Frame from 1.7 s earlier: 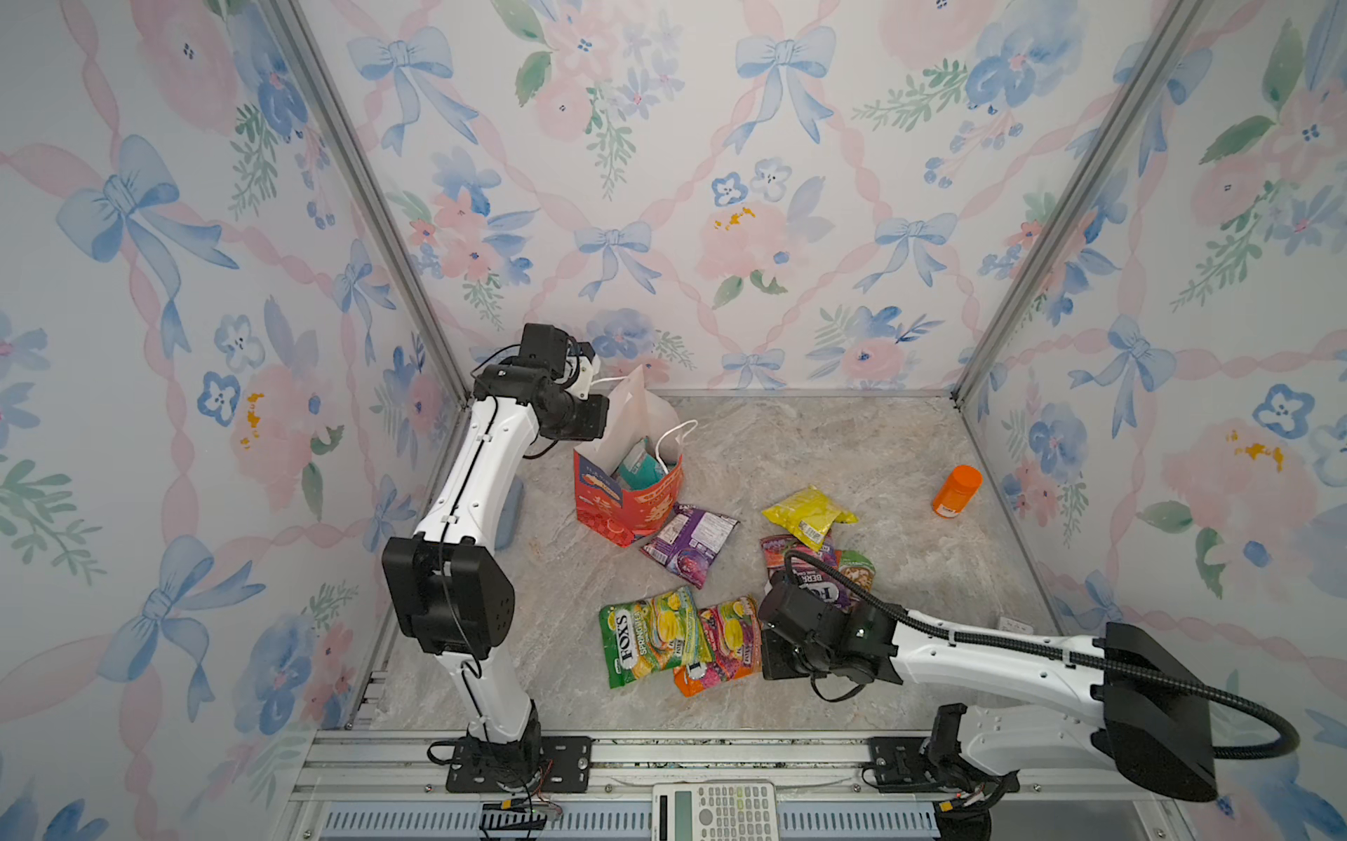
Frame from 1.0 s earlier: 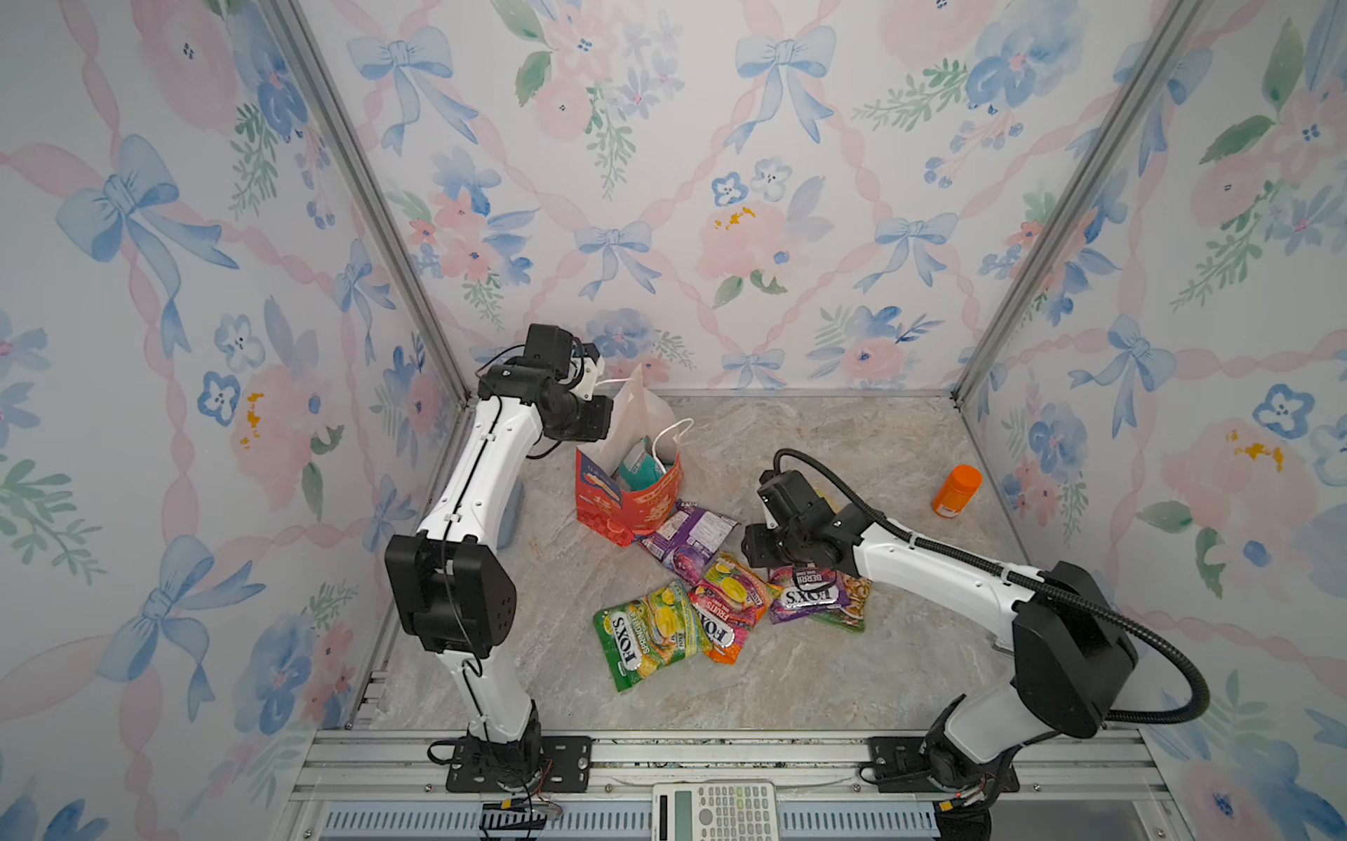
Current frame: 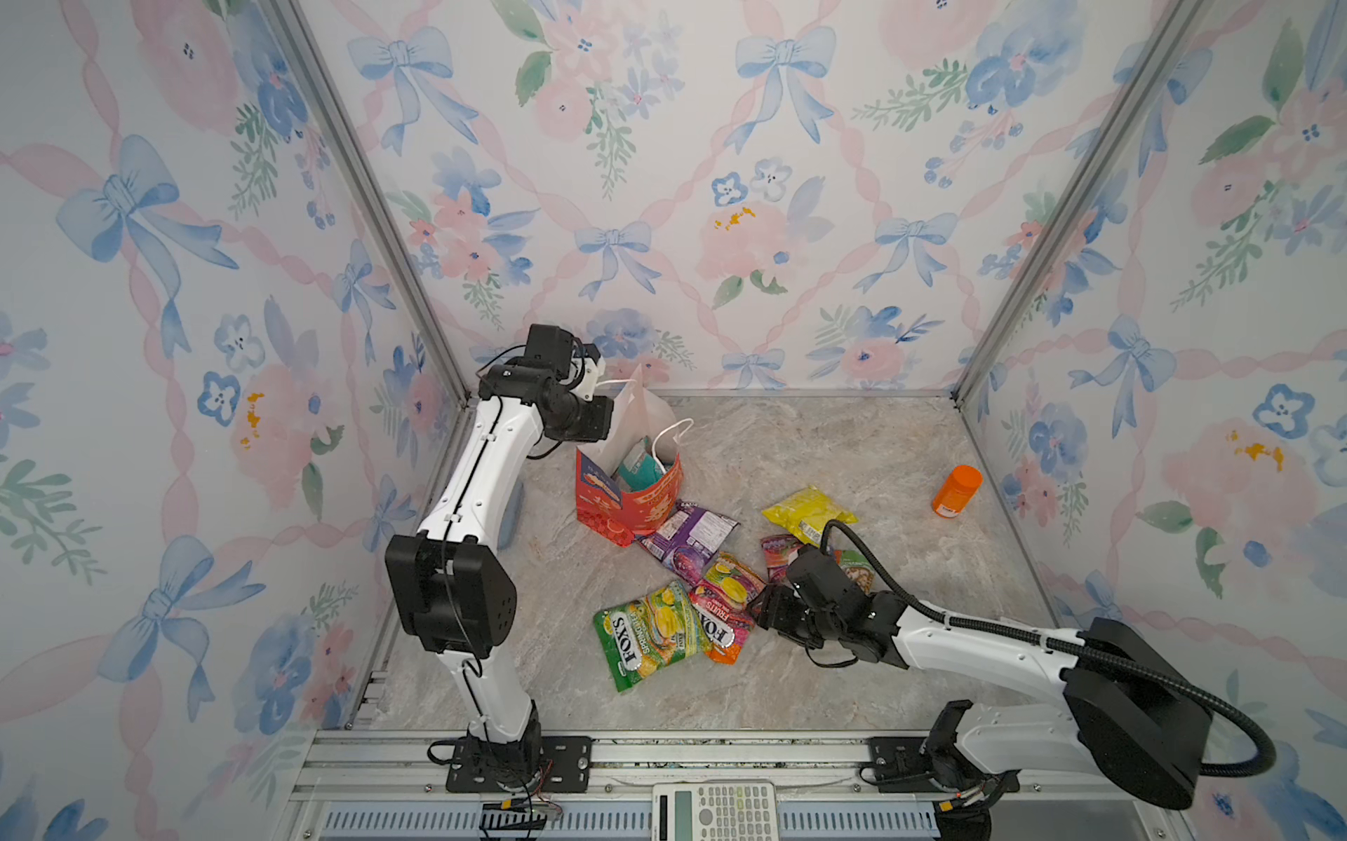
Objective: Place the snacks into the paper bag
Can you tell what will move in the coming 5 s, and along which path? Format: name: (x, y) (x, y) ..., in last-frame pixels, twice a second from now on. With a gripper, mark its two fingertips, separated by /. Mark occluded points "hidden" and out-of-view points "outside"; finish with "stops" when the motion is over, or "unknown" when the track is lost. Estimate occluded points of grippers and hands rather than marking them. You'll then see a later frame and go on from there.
orange Fox's candy packet: (724, 606) (723, 604) (722, 602) (726, 596) (739, 580) (743, 538) (701, 505) (655, 461) (642, 410) (642, 368) (646, 376)
robot's right gripper: (747, 609)/(775, 622) (734, 606)/(757, 619) (740, 607)/(749, 613) (750, 593)/(756, 595) (757, 573)/(764, 574) (760, 532)/(768, 532) (717, 503)/(724, 500) (662, 460)/(669, 457) (663, 385)/(671, 383) (652, 354)/(660, 352) (659, 365)/(667, 363)

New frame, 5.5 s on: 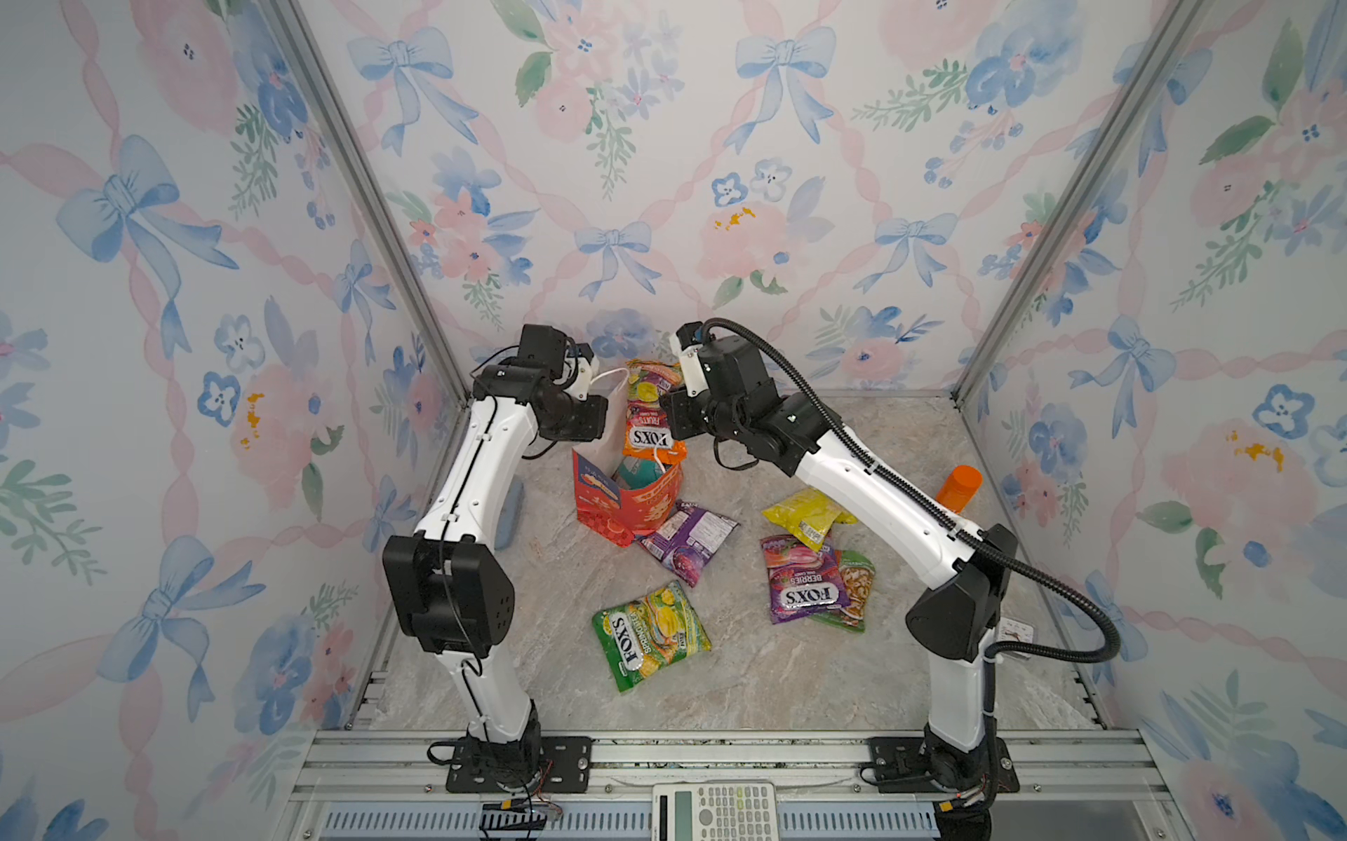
orange Fox's candy packet: (652, 412) (643, 420) (636, 426) (636, 437) (639, 450) (642, 460) stops
robot's right gripper: (661, 400)/(669, 398) (649, 407)/(657, 405) (638, 417)/(645, 416) (631, 419)/(658, 417) (674, 377)/(726, 374) (723, 498)/(773, 494) (703, 617)/(752, 599) (700, 659)/(747, 637) (696, 653)/(743, 632) (693, 605)/(740, 590) (683, 577)/(724, 572)

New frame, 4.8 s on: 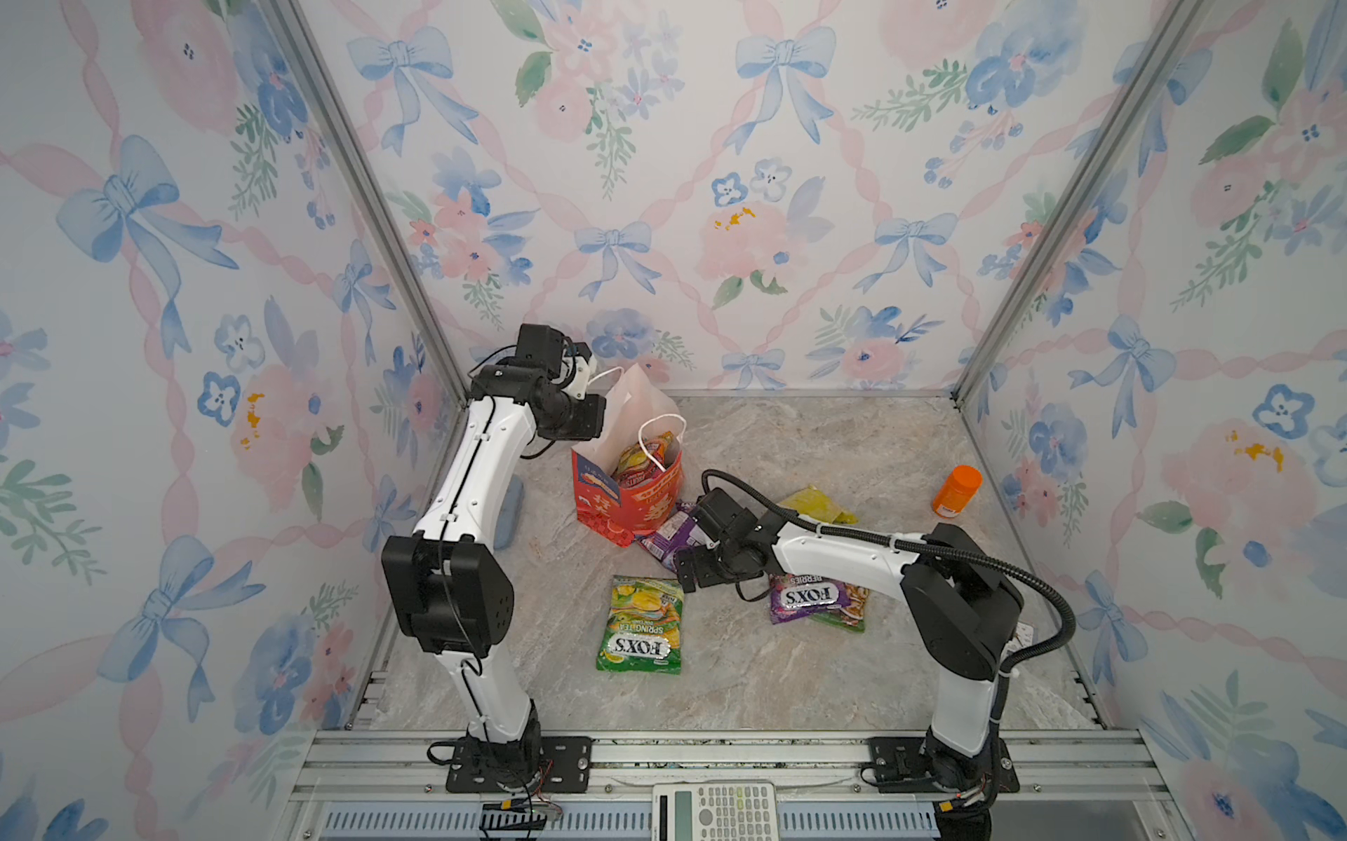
green Fox's candy packet: (642, 624) (642, 624) (642, 624) (642, 624) (644, 623) (672, 601) (715, 536) (743, 457) (737, 393) (718, 349) (676, 360)
robot's right gripper: (680, 578)/(727, 567) (678, 586)/(707, 586) (665, 603)/(691, 608) (661, 610)/(680, 616) (668, 610)/(670, 611) (688, 588)/(691, 589) (732, 521)/(735, 521) (764, 441)/(768, 441) (756, 373)/(758, 373) (730, 322)/(731, 322) (690, 327)/(692, 327)

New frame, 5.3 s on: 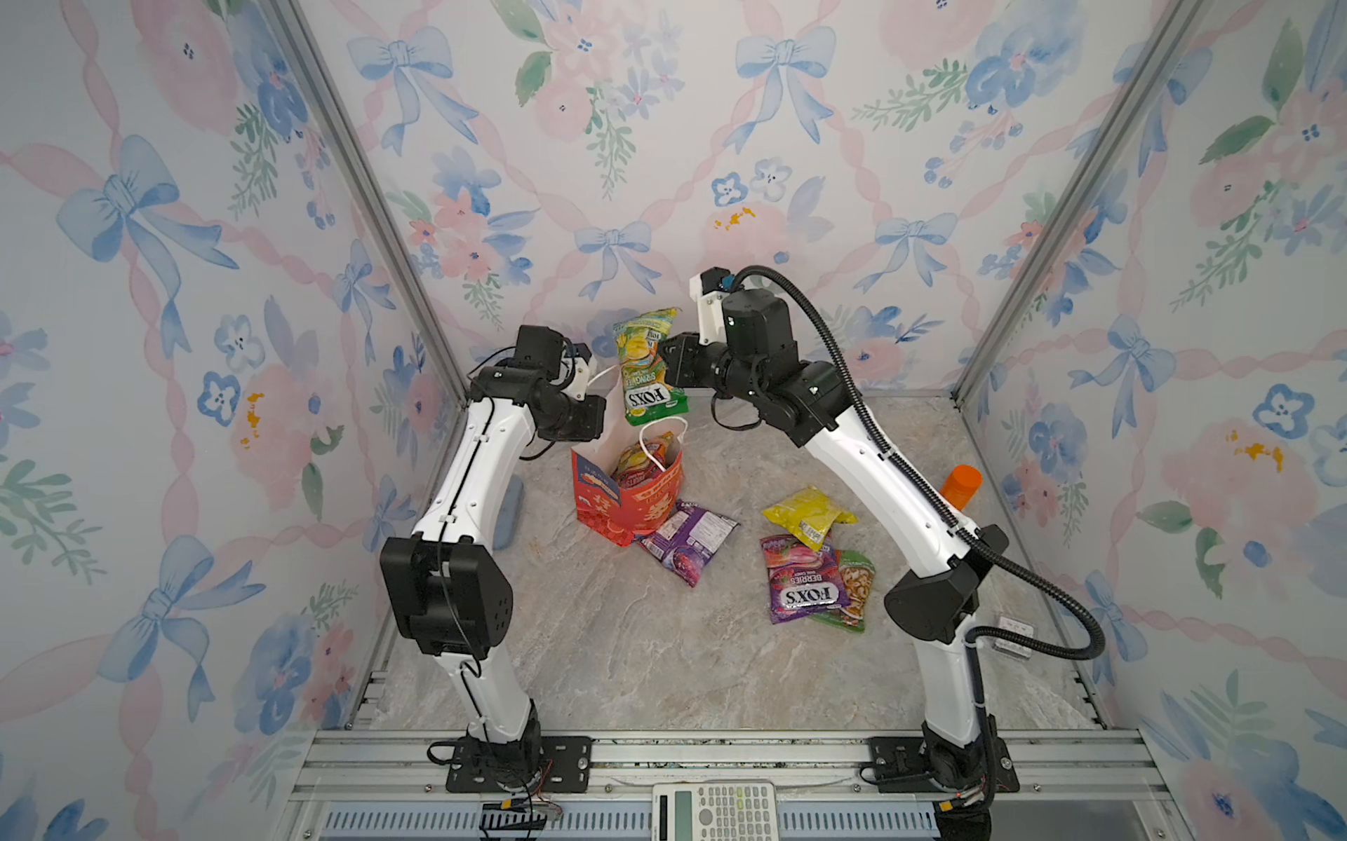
green Fox's candy packet: (650, 366) (631, 410) (627, 415) (631, 422) (632, 435) (627, 454) stops
robot's right gripper: (659, 346)/(660, 346) (635, 383)/(636, 383) (634, 397)/(636, 397) (643, 405)/(644, 406) (641, 414)/(650, 417) (644, 383)/(692, 392) (708, 432)/(758, 437) (723, 534)/(762, 546) (707, 548)/(734, 562) (707, 545)/(730, 560) (703, 541)/(718, 553)

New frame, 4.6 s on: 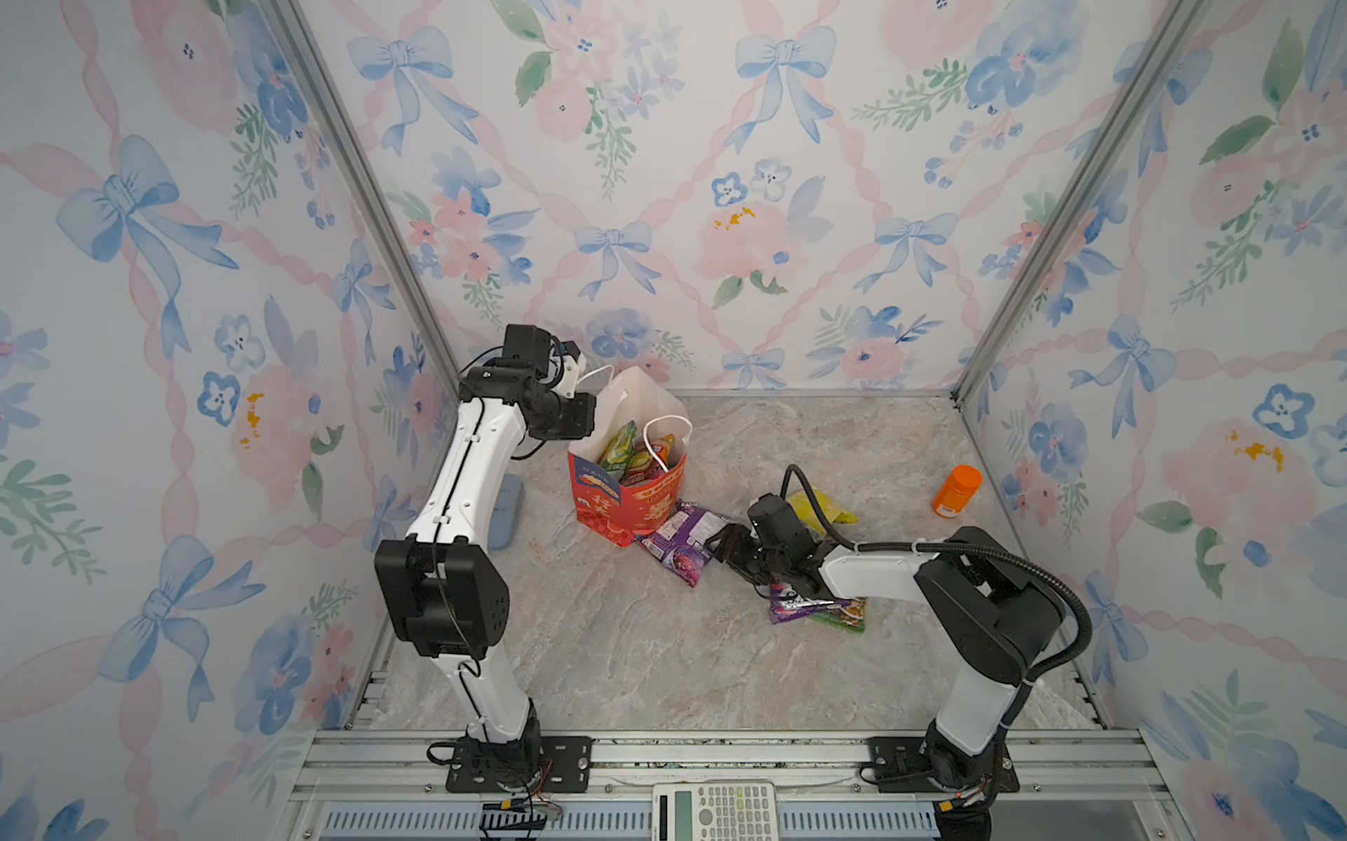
purple and white snack packet: (688, 540) (688, 540) (692, 538) (713, 531) (740, 499) (742, 442) (730, 386) (684, 380) (649, 394) (644, 416) (637, 436)
robot's right gripper: (707, 544)/(729, 559) (704, 542)/(717, 552) (708, 543)/(710, 545) (723, 527)/(725, 528) (744, 494)/(747, 495) (751, 429)/(754, 429) (735, 376)/(738, 376) (684, 350)/(687, 350) (640, 380)/(644, 380) (641, 408)/(644, 408) (629, 406)/(632, 406)

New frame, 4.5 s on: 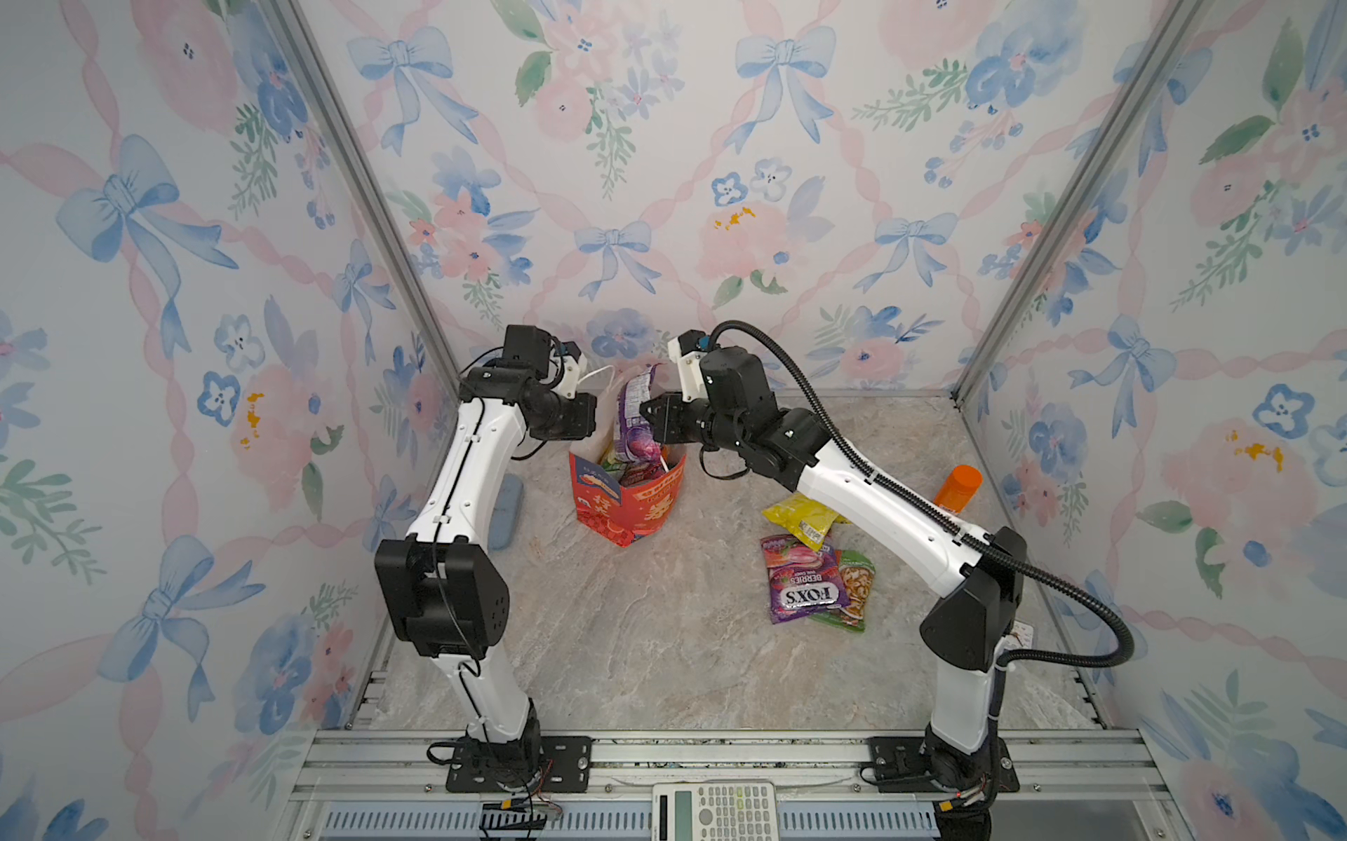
purple and white snack packet: (644, 416) (637, 436) (630, 455) stops
purple Fox's candy packet: (802, 578) (802, 578) (802, 578) (802, 578) (802, 578) (801, 578) (780, 574) (767, 572) (756, 569) (736, 563) (720, 559)
green nut snack packet: (844, 589) (844, 589) (844, 589) (844, 589) (844, 589) (843, 589) (838, 589) (836, 589) (828, 584) (816, 577) (806, 572)
robot's right gripper: (641, 408)/(644, 408) (629, 406)/(632, 406) (622, 412)/(656, 414) (691, 393)/(741, 393) (796, 505)/(848, 515) (807, 556)/(846, 569) (783, 572)/(816, 582) (789, 575)/(818, 584) (783, 575)/(808, 584) (758, 562)/(780, 568) (731, 560)/(755, 561)

